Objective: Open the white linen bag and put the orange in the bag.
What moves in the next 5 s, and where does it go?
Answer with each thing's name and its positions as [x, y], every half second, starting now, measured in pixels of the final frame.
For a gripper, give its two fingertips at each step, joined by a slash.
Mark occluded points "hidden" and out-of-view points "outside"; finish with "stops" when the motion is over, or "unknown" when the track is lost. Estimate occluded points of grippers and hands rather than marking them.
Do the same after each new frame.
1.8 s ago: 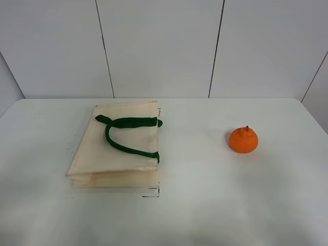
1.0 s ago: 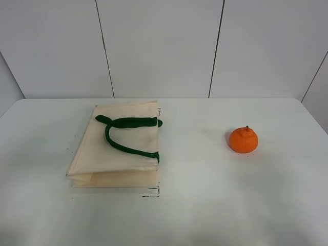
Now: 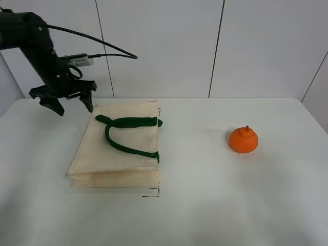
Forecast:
white linen bag with green handles: [118, 145] [118, 145] [118, 145] [118, 145] [118, 141] [118, 136] [118, 133] stops
orange: [243, 140] [243, 140] [243, 140] [243, 140] [243, 140] [243, 140] [243, 140] [243, 140] [243, 140] [241, 118] [214, 66]
left gripper: [62, 116]/[91, 112] [94, 133]/[122, 132] [103, 143]/[126, 143] [110, 140]/[115, 140] [104, 105]/[107, 104] [96, 65]/[100, 65] [91, 37]/[95, 37] stops
right gripper: outside outside outside outside outside outside [277, 131]/[316, 130] [239, 125]/[271, 124] [231, 139]/[260, 138] [235, 118]/[253, 113] [211, 66]/[225, 60]

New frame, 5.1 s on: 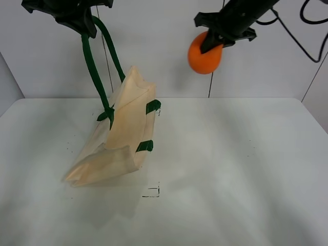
white linen bag with green handles: [118, 133] [118, 133] [118, 134] [121, 136] [121, 136] [121, 136] [121, 136] [121, 136] [122, 137] [122, 140] [121, 148]
orange: [205, 53] [144, 100] [132, 119] [119, 137] [116, 140] [116, 140] [116, 140] [116, 140] [117, 140] [118, 141] hidden
left gripper: [91, 37]/[95, 37] [91, 37]/[95, 37] [91, 37]/[95, 37] [92, 38]/[95, 38] [91, 38]/[95, 38] [91, 38]/[95, 38] [91, 38]/[95, 38] [91, 38]/[95, 38] [92, 41]/[96, 41] [96, 51]/[99, 51] [123, 99]/[126, 99]
right gripper: [202, 53]/[217, 47] [141, 100]/[154, 93] [126, 120]/[140, 113] [145, 116]/[170, 108] [197, 103]/[224, 98] [231, 97]/[259, 96] [251, 100]/[283, 99] [292, 150]/[327, 147] [325, 208]/[327, 213] outside outside

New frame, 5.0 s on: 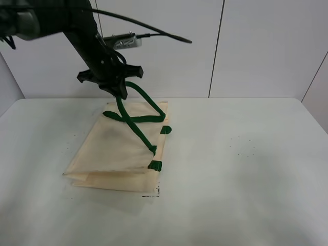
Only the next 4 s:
left gripper: [123, 99]/[126, 99] [106, 107]/[131, 109] [73, 111]/[100, 111] [47, 121]/[76, 120] [1, 159]/[40, 157] outside outside outside outside

